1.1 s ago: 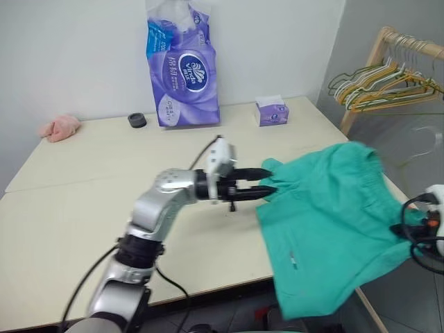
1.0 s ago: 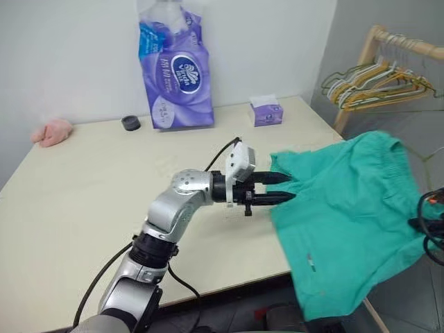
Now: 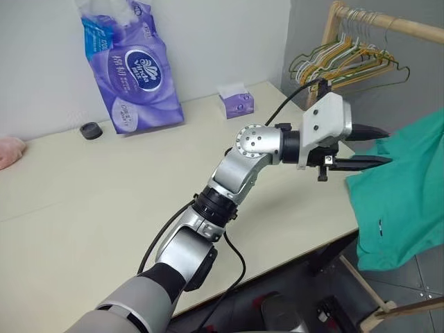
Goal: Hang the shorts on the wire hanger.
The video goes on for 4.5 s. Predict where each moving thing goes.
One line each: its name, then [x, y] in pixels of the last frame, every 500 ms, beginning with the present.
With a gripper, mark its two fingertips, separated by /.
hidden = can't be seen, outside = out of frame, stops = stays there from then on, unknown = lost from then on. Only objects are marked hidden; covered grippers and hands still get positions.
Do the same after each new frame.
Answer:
green shorts: [421, 191] [422, 207] [426, 191] [430, 207] [430, 215] [432, 215] [434, 221] [434, 223] [434, 232] [438, 281]
left gripper: [390, 135]/[393, 160] [405, 133]/[408, 160] [408, 123]/[412, 149] [408, 122]/[413, 146] [408, 121]/[411, 145] [416, 121]/[418, 148] [428, 124]/[427, 166] [432, 124]/[429, 179] [329, 127]/[344, 162] [137, 172]/[174, 173]

